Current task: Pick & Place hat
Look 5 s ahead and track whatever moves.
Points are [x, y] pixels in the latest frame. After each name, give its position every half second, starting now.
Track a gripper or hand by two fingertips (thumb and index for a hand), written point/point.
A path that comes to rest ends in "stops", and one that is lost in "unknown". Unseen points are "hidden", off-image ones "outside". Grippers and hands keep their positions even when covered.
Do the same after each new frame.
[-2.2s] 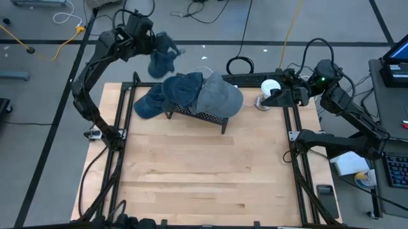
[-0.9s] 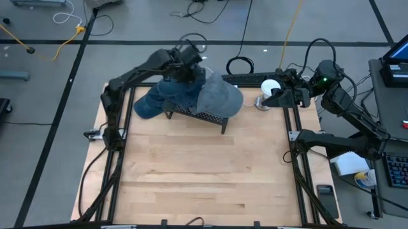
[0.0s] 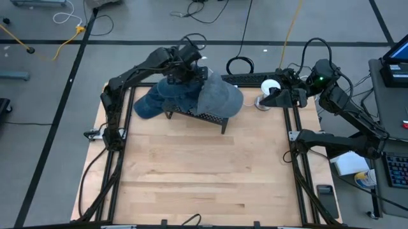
dark blue denim cap: [180, 83] [181, 81] [181, 81] [181, 81] [181, 81] [181, 81] [179, 80] [176, 78] [174, 78] [171, 79] [166, 81]
hand on the left: outside outside outside outside [137, 210]/[122, 216] [145, 206]/[119, 212] [146, 219]/[127, 223] outside outside outside outside
robot's left gripper: [190, 83]/[201, 81] [184, 75]/[194, 75] [154, 67]/[165, 67] [132, 55]/[147, 52] [136, 59]/[148, 56] [141, 71]/[152, 68] [141, 92]/[153, 89] [142, 99]/[154, 96] [143, 99]/[154, 97] [138, 102]/[149, 100] [136, 101]/[145, 99]
robot's right gripper: [265, 104]/[260, 103] [262, 103]/[258, 103] [256, 102]/[252, 101] [251, 102]/[248, 100] [247, 103]/[244, 99] [247, 108]/[244, 103] stops

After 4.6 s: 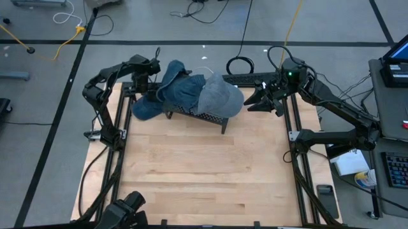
dark blue denim cap: [171, 80] [165, 81] [155, 88] [155, 88] [155, 89] [154, 88] [144, 61] [144, 29] [183, 27] [214, 60] [214, 73]
robot's left gripper: [135, 103]/[146, 101] [135, 101]/[144, 98] [131, 88]/[137, 83] [136, 89]/[145, 84] [140, 96]/[148, 93] [142, 96]/[143, 96] [134, 77]/[135, 77] [137, 48]/[137, 48] [159, 46]/[159, 46] [186, 63]/[187, 63] [193, 71]/[193, 71]
robot's right gripper: [247, 108]/[244, 104] [248, 108]/[244, 104] [248, 108]/[244, 104] [247, 108]/[244, 104] [247, 108]/[244, 104] [248, 109]/[244, 104] [247, 108]/[244, 104] [242, 91]/[241, 91] [244, 68]/[239, 73] [240, 59]/[230, 70] [244, 60]/[237, 72]

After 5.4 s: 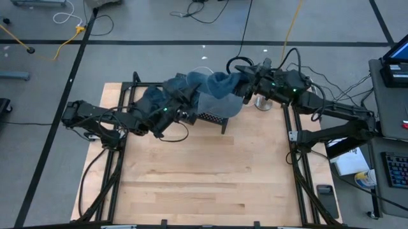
dark blue denim cap: [215, 84] [212, 78] [217, 74] [223, 71] [208, 69] [212, 58] [221, 49] [197, 63] [184, 70] [179, 74] [176, 75]
robot's left gripper: [201, 83]/[201, 84] [193, 75]/[194, 76] [186, 78]/[187, 78] [196, 92]/[199, 96] [170, 76]/[185, 85] [153, 76]/[170, 86] [156, 83]/[172, 93] [162, 86]/[176, 97] [163, 87]/[177, 99] [163, 86]/[177, 98] [167, 89]/[179, 101]
robot's right gripper: [236, 66]/[231, 78] [234, 70]/[234, 70] [240, 58]/[240, 58] [238, 49]/[238, 49] [236, 50]/[236, 50] [216, 47]/[216, 47] [222, 35]/[222, 35] [191, 49]/[191, 49] [177, 64]/[177, 64] [178, 58]/[178, 58] [176, 57]/[176, 57]

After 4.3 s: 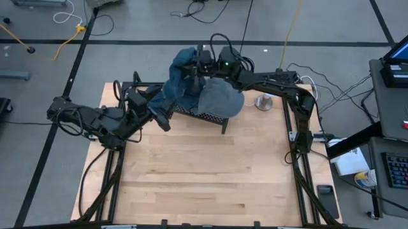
dark blue denim cap: [180, 73] [177, 74] [175, 76] [178, 79] [182, 84] [183, 86] stops
robot's left gripper: [163, 86]/[177, 98] [166, 88]/[178, 100] [167, 89]/[179, 102] [167, 88]/[179, 101] [167, 84]/[180, 97] [167, 85]/[180, 97] [167, 85]/[180, 97] [163, 84]/[177, 94] [143, 75]/[159, 76] [128, 53]/[143, 47] [131, 53]/[143, 46]
robot's right gripper: [177, 63]/[177, 63] [179, 55]/[179, 55] [169, 64]/[169, 64] [171, 76]/[171, 76] [185, 82]/[185, 82] [186, 88]/[186, 87] [189, 90]/[192, 83] [210, 90]/[214, 84] [234, 86]/[237, 78] [248, 90]/[248, 82] [247, 94]/[247, 85]

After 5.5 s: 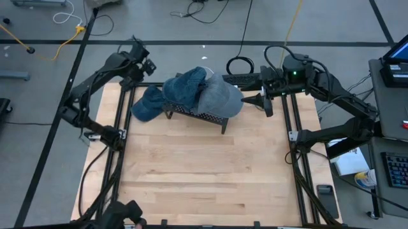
dark blue denim cap: [149, 104] [149, 104] [149, 104] [150, 106] [147, 96] [138, 73] [156, 60] [175, 51] [192, 59] [195, 69] [194, 75]
robot's left gripper: [138, 83]/[149, 74] [136, 98]/[147, 91] [140, 111]/[151, 104] [145, 111]/[150, 108] [143, 101]/[143, 100] [134, 82]/[134, 82] [148, 58]/[148, 58] [165, 56]/[165, 56] [181, 61]/[181, 61] [184, 67]/[184, 67] [182, 74]/[182, 74]
robot's right gripper: [242, 99]/[242, 90] [239, 100]/[239, 91] [239, 100]/[239, 91] [239, 99]/[238, 89] [239, 99]/[238, 89] [238, 98]/[238, 88] [237, 86]/[238, 77] [237, 72]/[241, 69] [224, 71]/[226, 74] [202, 76]/[205, 80] [199, 80]/[201, 81]

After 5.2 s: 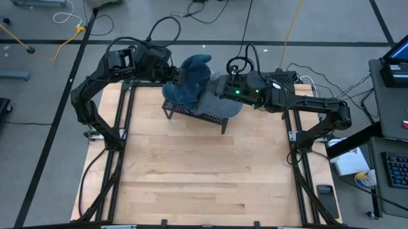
dark blue denim cap: [194, 76] [223, 84] [231, 79] [215, 70] [190, 64] [176, 66] [177, 71] [177, 79] [178, 81] stops
robot's left gripper: [183, 74]/[183, 74] [186, 72]/[192, 74] [201, 70]/[201, 78] [186, 57]/[182, 70] [170, 48]/[165, 64] [170, 49]/[164, 66] [170, 50]/[164, 67] [170, 50]/[164, 67] [170, 50]/[164, 67] stops
robot's right gripper: [200, 81]/[200, 82] [219, 70]/[219, 70] [243, 65]/[243, 65] [222, 52]/[222, 52] [199, 45]/[199, 45] [174, 49]/[174, 49] [171, 57]/[171, 57] [171, 67]/[171, 67] [174, 70]/[174, 70] [179, 75]/[179, 75] [188, 79]/[188, 79]

